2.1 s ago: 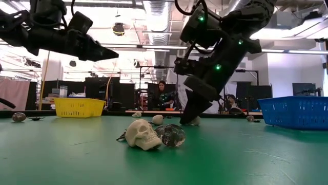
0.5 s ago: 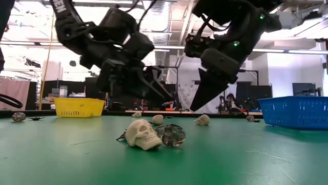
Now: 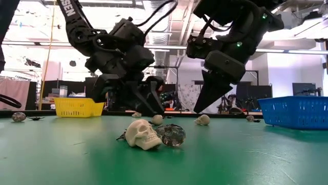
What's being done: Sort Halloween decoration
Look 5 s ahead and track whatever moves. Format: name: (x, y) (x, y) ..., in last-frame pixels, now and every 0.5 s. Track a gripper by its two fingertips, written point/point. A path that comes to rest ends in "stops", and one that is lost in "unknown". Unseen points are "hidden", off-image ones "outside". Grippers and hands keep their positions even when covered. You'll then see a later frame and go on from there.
white toy skull: (157, 120) (171, 119) (172, 120) (172, 120) (173, 120) (172, 120) (172, 120) (172, 120) hidden hidden hidden
robot's left gripper: (162, 110)/(155, 112) (169, 123)/(160, 125) (172, 119)/(166, 119) (177, 117)/(171, 118) (176, 120)/(170, 121) (175, 115)/(173, 116) (155, 72)/(154, 72) (175, 92)/(171, 91) (182, 116)/(178, 117) (179, 124)/(177, 125) (178, 121)/(177, 122)
robot's right gripper: (195, 111)/(196, 111) (190, 109)/(192, 108) (190, 109)/(192, 108) (190, 109)/(192, 108) (190, 109)/(192, 108) (189, 104)/(190, 104) (192, 105)/(193, 104) (196, 107)/(197, 106) (199, 109)/(200, 108) stops

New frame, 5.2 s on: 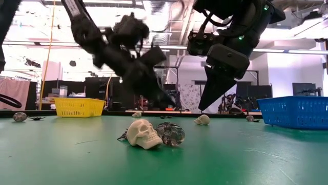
black toy spider: (36, 119) (36, 119) (36, 119) (36, 119) (36, 119) (36, 119) (37, 118) (44, 114) (56, 107) hidden hidden
robot's left gripper: (175, 103)/(174, 103) (122, 72)/(123, 72) (87, 87)/(91, 87) (91, 84)/(97, 84) (82, 83)/(81, 75) (42, 107)/(42, 109) (42, 115)/(41, 118) (38, 121)/(36, 124) (50, 113)/(50, 113) (133, 44)/(133, 44) (197, 28)/(197, 28)
robot's right gripper: (199, 109)/(201, 108) (198, 108)/(199, 107) (188, 102)/(189, 102) (187, 102)/(189, 102) (183, 100)/(185, 100) (183, 100)/(185, 100) (183, 100)/(185, 100) (183, 100)/(185, 100) (192, 105)/(194, 105) (212, 41)/(213, 43) outside

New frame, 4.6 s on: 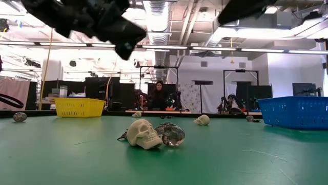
robot's left gripper: (143, 31)/(143, 31) (217, 33)/(217, 33) (286, 77)/(286, 77) (286, 83)/(288, 81) (237, 74)/(237, 71) (152, 58)/(151, 57) (112, 41)/(110, 39) (103, 41)/(100, 39) (100, 47)/(97, 45) stops
robot's right gripper: (217, 22)/(218, 25) outside outside outside outside outside/(257, 7) (257, 21)/(259, 36) outside outside outside outside

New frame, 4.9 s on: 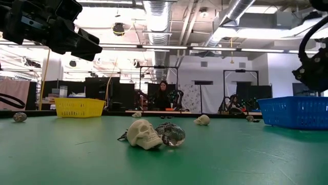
silver toy skull: (250, 118) (250, 118) (250, 118) (250, 118) (250, 118) (250, 118) (250, 118) (250, 118) (246, 117) (172, 76) hidden
robot's left gripper: (100, 47)/(97, 45) (99, 46)/(96, 45) (99, 46)/(96, 45) (96, 43)/(93, 42) (95, 46)/(92, 45) (90, 13)/(85, 10) (96, 9)/(92, 6) (95, 13)/(92, 11) (95, 13)/(92, 11) (88, 7)/(85, 5) (95, 24)/(95, 23)
robot's right gripper: outside outside outside (301, 75)/(301, 74) (297, 86)/(297, 81) (255, 79)/(260, 76) (245, 106)/(255, 105) (245, 121)/(254, 119) (246, 120)/(251, 119) (172, 83)/(177, 86) (21, 15)/(31, 27)

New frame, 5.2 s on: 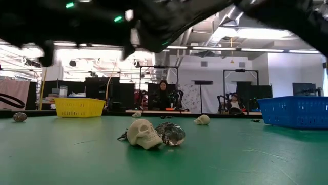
robot's left gripper: (92, 15)/(91, 13) (87, 11)/(86, 9) (87, 13)/(86, 11) (88, 14)/(87, 11) (85, 25)/(83, 23) (43, 32)/(43, 32) outside outside outside outside outside

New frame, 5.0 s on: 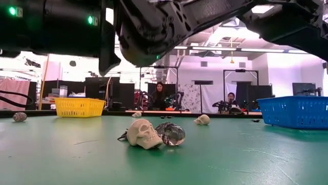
white toy skull: (202, 120) (202, 120) (202, 120) (202, 120) (202, 120) (202, 120) (202, 120) (202, 120) (202, 120) (200, 120) (152, 63)
robot's left gripper: outside outside outside outside outside outside (104, 23)/(104, 23) (127, 49)/(125, 48) (124, 44)/(122, 42) (122, 42)/(121, 40) (109, 34)/(108, 31)
robot's right gripper: outside outside outside outside outside (173, 37)/(171, 44) (220, 70)/(216, 70) (194, 100)/(198, 101) (198, 124)/(204, 119) (199, 127)/(203, 125) (150, 69)/(154, 70)

